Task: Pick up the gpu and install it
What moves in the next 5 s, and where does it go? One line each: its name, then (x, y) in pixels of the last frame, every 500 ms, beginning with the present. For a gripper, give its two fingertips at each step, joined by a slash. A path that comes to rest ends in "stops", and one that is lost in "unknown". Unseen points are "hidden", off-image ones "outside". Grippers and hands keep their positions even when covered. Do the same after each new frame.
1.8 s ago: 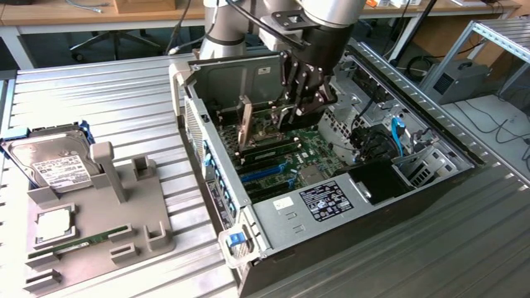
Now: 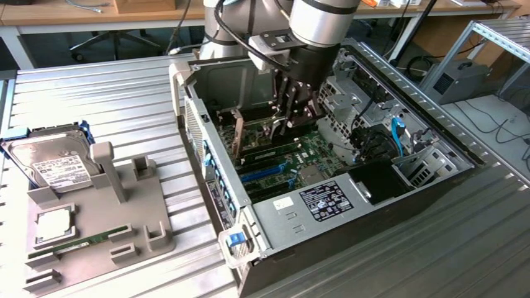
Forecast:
graphics card with metal bracket: (274, 133) (270, 144) (267, 153) (267, 155) (267, 156) (266, 157) stops
gripper: (282, 124)/(287, 131) (281, 135)/(285, 142) (274, 145)/(278, 152) (273, 147)/(277, 153) (273, 147)/(277, 154) (273, 148)/(277, 155) (272, 150)/(276, 157) stops

